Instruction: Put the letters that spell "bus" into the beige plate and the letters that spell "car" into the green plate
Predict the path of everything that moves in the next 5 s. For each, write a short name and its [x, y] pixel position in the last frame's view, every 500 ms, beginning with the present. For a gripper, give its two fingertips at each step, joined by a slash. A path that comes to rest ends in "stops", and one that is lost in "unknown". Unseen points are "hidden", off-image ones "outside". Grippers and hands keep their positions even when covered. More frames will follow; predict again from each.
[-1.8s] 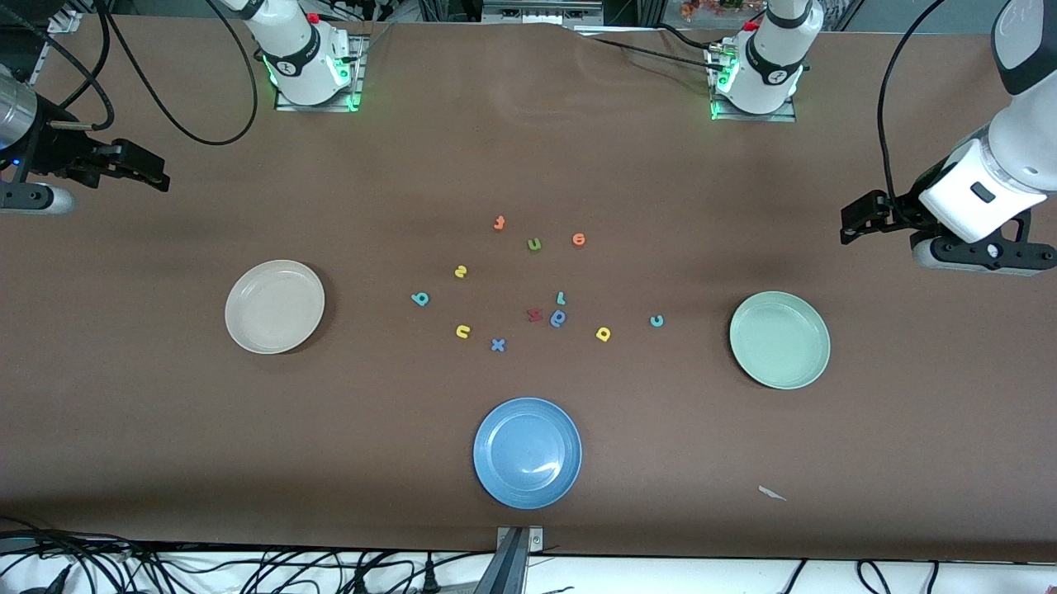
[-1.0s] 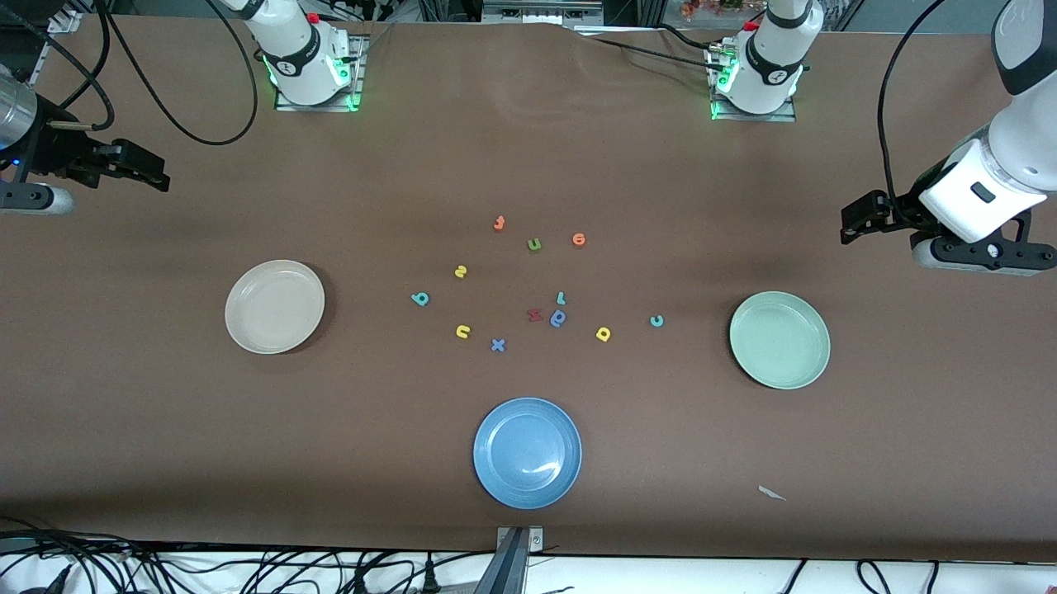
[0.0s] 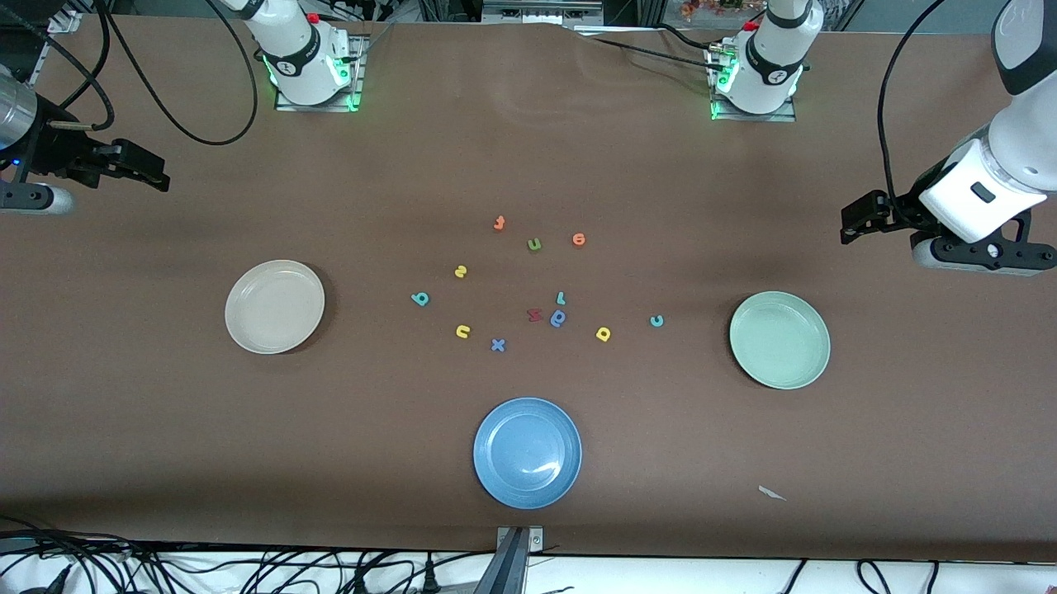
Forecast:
robot's left gripper: [844, 237]/[908, 243] [844, 237]/[908, 242] [844, 237]/[908, 242] [844, 236]/[908, 242] [844, 236]/[908, 242] [844, 236]/[908, 242] [843, 235]/[907, 241] [836, 232]/[899, 238] [756, 232]/[813, 245] [659, 286]/[707, 298] [644, 307]/[688, 316]
robot's right gripper: [102, 183]/[165, 186] [103, 183]/[166, 186] [104, 183]/[167, 186] [109, 185]/[172, 188] [116, 189]/[178, 191] [158, 216]/[216, 218] [283, 245]/[333, 256] [368, 251]/[410, 271] [415, 258]/[451, 282] [428, 269]/[461, 294] [440, 269]/[471, 293]

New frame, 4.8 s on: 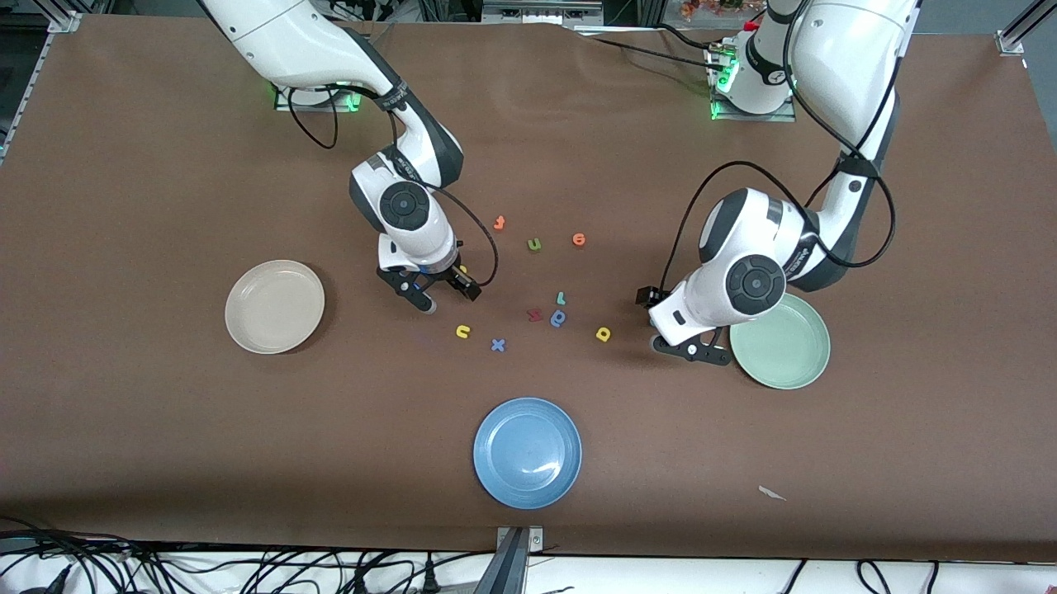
robot's left gripper: [647, 302]/[692, 312] [635, 313]/[676, 323] [642, 313]/[670, 319] [651, 317]/[663, 320] [653, 318]/[665, 320] [706, 322]/[720, 325] [757, 333]/[771, 336] [746, 339]/[771, 345] [662, 318]/[704, 338] [604, 309]/[643, 329] [588, 316]/[625, 335]
robot's right gripper: [436, 269]/[467, 294] [443, 270]/[470, 292] [453, 269]/[474, 286] [453, 270]/[473, 285] [457, 273]/[470, 283] [460, 276]/[467, 281] [446, 277]/[454, 283] [360, 288]/[371, 291] [287, 290]/[298, 292] [260, 287]/[276, 287] [262, 288]/[305, 294]

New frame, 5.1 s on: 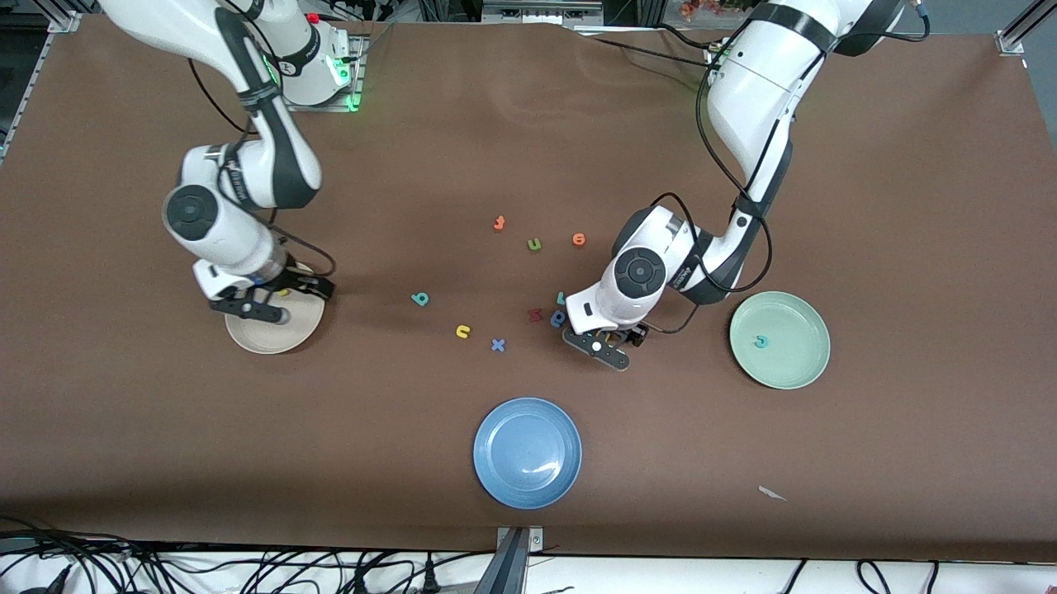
robot's left gripper: [585, 318]/[620, 337] [591, 324]/[616, 340] [601, 334]/[612, 341] [676, 324]/[688, 330] [746, 332]/[757, 339] [737, 334]/[758, 349] [649, 304]/[689, 325] [573, 290]/[611, 301] [548, 290]/[579, 296] [559, 296]/[572, 299] [566, 300]/[571, 301]
robot's right gripper: [281, 288]/[323, 297] [367, 287]/[406, 303] [392, 288]/[428, 306] [394, 292]/[429, 309] [401, 297]/[425, 309] [407, 301]/[425, 310] [411, 302]/[425, 309] [412, 303]/[425, 309] [367, 312]/[382, 316] [281, 309]/[298, 310] [265, 291]/[290, 292]

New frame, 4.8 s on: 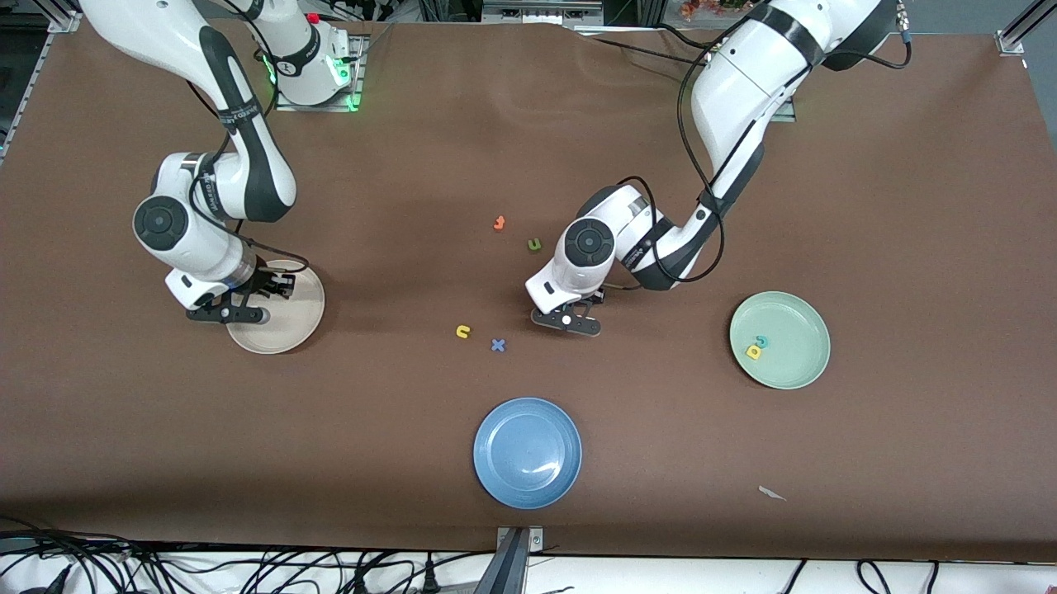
robot's left gripper: [563, 298]/[568, 299] [600, 309]/[605, 310] [693, 319]/[698, 321] [766, 328]/[771, 330] [749, 323]/[780, 338] [774, 282]/[826, 304] [845, 228]/[914, 245] [820, 219]/[885, 235] [839, 217]/[904, 230] stops
robot's right gripper: [268, 294]/[285, 295] [262, 291]/[304, 295] [345, 303]/[386, 318] [399, 320]/[435, 341] [436, 321]/[470, 345] [438, 322]/[470, 344] [449, 323]/[474, 340] [454, 326]/[472, 338] [457, 328]/[468, 336] [456, 327]/[467, 334] [427, 325]/[439, 330]

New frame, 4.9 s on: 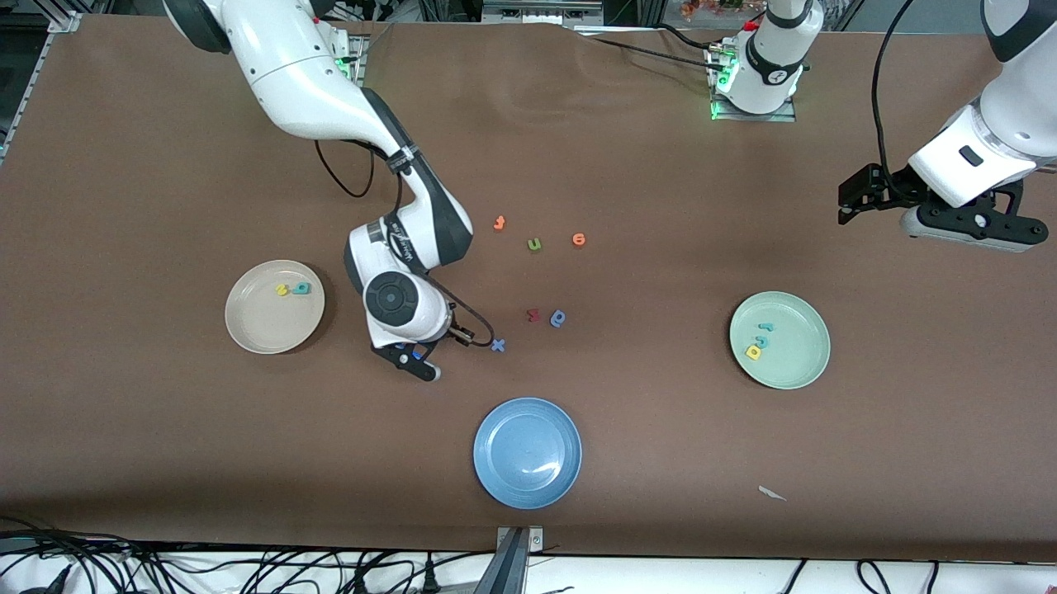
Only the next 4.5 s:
robot's right gripper: [440, 325]/[452, 331] [357, 321]/[371, 324] [264, 310]/[278, 310] [256, 292]/[273, 291] [238, 293]/[283, 292] [243, 284]/[290, 287] [258, 260]/[306, 263] [178, 204]/[234, 208] [136, 183]/[197, 188] [133, 183]/[194, 188]

